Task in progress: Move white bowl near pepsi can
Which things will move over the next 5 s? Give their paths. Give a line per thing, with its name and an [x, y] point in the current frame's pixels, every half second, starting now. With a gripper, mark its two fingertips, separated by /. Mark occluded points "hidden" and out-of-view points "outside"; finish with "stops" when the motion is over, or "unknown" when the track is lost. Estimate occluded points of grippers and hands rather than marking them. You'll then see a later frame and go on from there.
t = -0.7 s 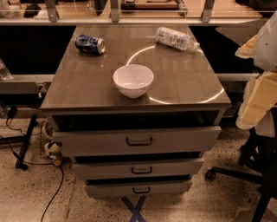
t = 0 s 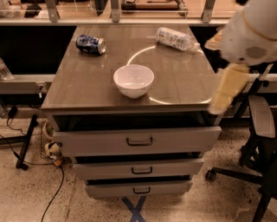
white bowl: [133, 81] [133, 81] [133, 81] [133, 81] [131, 79] [127, 73] [122, 60] [117, 48] [114, 43] [112, 43] [111, 45]
robot gripper: [214, 112]/[206, 46] [175, 111]/[161, 51] [149, 118]/[132, 62] [136, 112]/[125, 76] [130, 102]/[125, 83] [127, 90]/[126, 81] [124, 78]/[124, 70] [120, 66]/[120, 58] [117, 59]/[117, 52] [114, 56]/[114, 50] [117, 61]/[115, 46]

